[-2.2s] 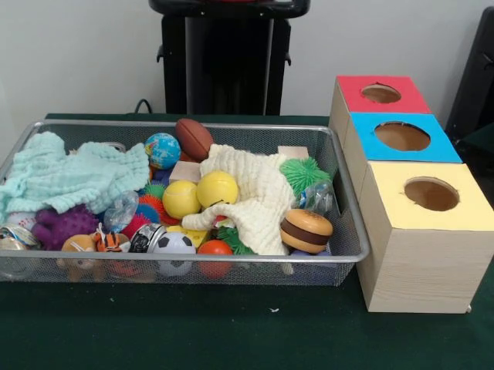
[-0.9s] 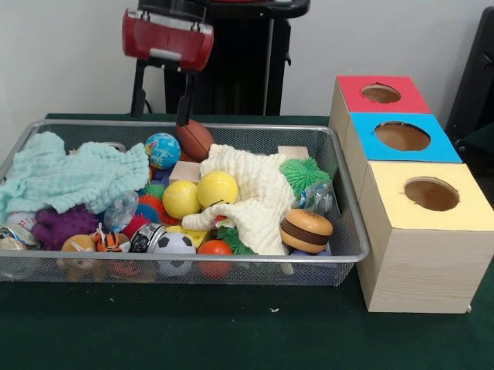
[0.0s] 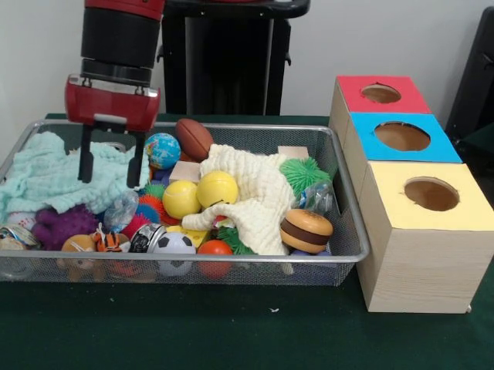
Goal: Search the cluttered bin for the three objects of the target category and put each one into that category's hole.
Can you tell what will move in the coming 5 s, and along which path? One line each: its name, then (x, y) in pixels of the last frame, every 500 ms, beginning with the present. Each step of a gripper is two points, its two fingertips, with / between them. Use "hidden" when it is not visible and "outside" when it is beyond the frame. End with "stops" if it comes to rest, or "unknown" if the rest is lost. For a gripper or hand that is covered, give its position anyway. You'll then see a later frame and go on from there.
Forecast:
gripper: (121, 186)/(85, 182) (102, 212)/(65, 209) (109, 236)/(71, 235) (117, 244)/(81, 243) (119, 246)/(83, 245) (124, 253)/(87, 252) (127, 254)/(90, 254) (125, 250)/(88, 249) (118, 248)/(82, 247) (113, 247)/(77, 246) (112, 248)/(78, 247)

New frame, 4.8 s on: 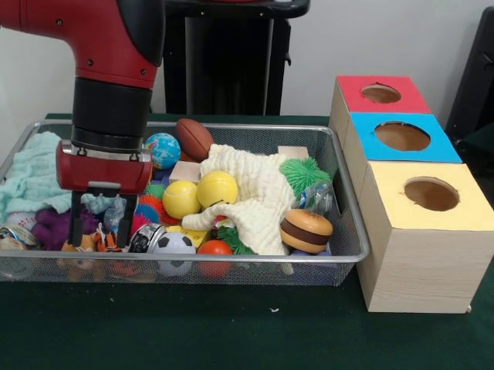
gripper: (112, 247)/(77, 247) (112, 248)/(78, 248) (112, 243)/(79, 243) (111, 239)/(79, 239) (111, 240)/(79, 240) (107, 242)/(74, 243) (105, 243)/(73, 243) (104, 244)/(72, 244) (102, 250)/(69, 250) stops

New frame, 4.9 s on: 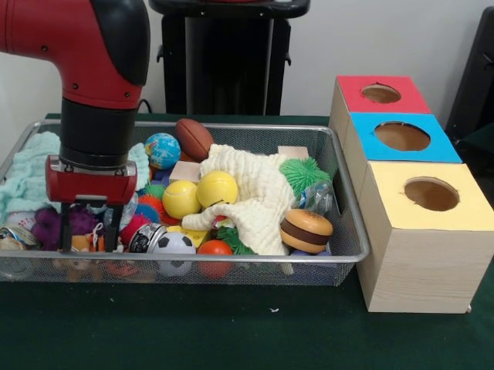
gripper: (99, 251)/(66, 252) (99, 252)/(65, 253) (104, 257)/(71, 258) (105, 258)/(72, 259) (106, 260)/(73, 261) (107, 261)/(74, 262) (109, 263)/(77, 264) (110, 264)/(78, 265) (111, 265)/(79, 266) (98, 268)/(98, 268) (99, 268)/(99, 268)

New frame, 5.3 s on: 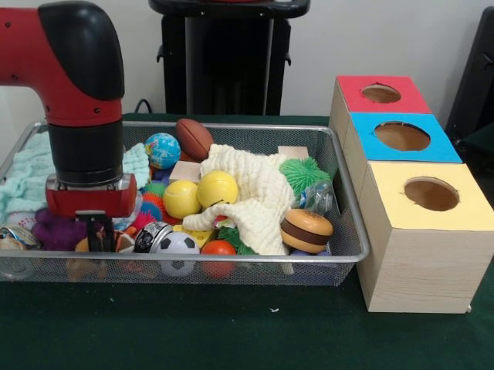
tan plush monkey: (87, 259) (88, 254) (89, 247) (88, 244) (85, 228) (81, 200) (81, 173) (76, 145) (86, 122) (121, 107) (170, 93)
orange striped plush tiger: (120, 253) (122, 245) (123, 240) (123, 237) (121, 221) (120, 191) (120, 158) (118, 129) (130, 105) (165, 89) (211, 74)
gripper: (99, 264)/(99, 264) (101, 240)/(101, 240) (106, 232)/(106, 232) (105, 230)/(105, 230) (102, 212)/(102, 212) (94, 181)/(94, 181) (90, 147)/(90, 147) (85, 119)/(85, 119) (95, 92)/(95, 92) (134, 76)/(134, 76) (185, 62)/(185, 62)

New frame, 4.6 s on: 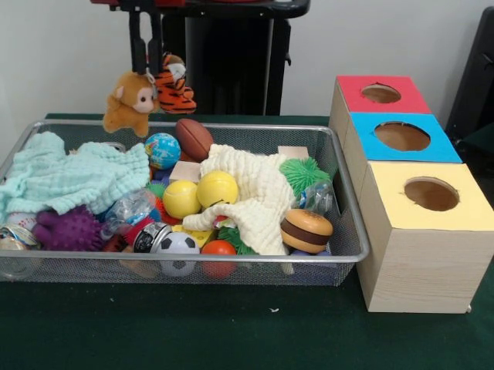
tan plush monkey: (130, 104) (180, 90) (217, 78) (231, 72) (239, 71) (250, 69) (267, 67) (292, 70) (315, 71) (325, 71) (336, 71)
orange striped plush tiger: (173, 86) (221, 71) (256, 59) (270, 52) (277, 51) (285, 49) (301, 48) (324, 49) (344, 51) (353, 50) (364, 50)
gripper: (140, 74)/(140, 74) (193, 60)/(193, 60) (236, 45)/(236, 45) (250, 39)/(250, 39) (252, 39)/(252, 39) (265, 38)/(265, 38) (280, 36)/(280, 36) (309, 41)/(309, 41) (331, 42)/(331, 42) (342, 42)/(342, 42) (351, 43)/(351, 43)

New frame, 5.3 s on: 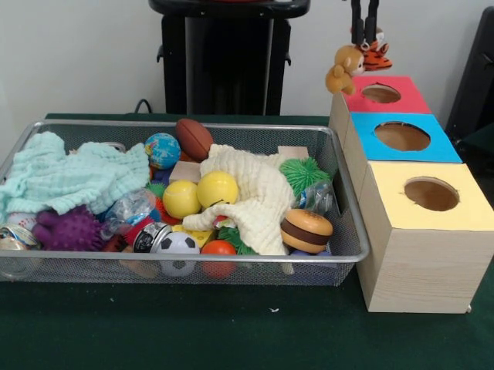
tan plush monkey: (344, 70) (352, 68) (354, 69) (361, 76) (372, 76) (381, 73) (389, 74) (381, 81) (377, 82) (380, 81) (384, 77)
orange striped plush tiger: (372, 50) (380, 48) (381, 50) (390, 57) (401, 57) (410, 53) (419, 52) (410, 60) (404, 64) (405, 61) (407, 55)
gripper: (360, 43)/(360, 43) (366, 41)/(366, 41) (367, 44)/(367, 44) (372, 52)/(372, 52) (385, 51)/(385, 51) (394, 46)/(394, 46) (402, 46)/(402, 46) (391, 56)/(391, 56) (387, 62)/(387, 62) (390, 57)/(390, 57) (392, 51)/(392, 51)

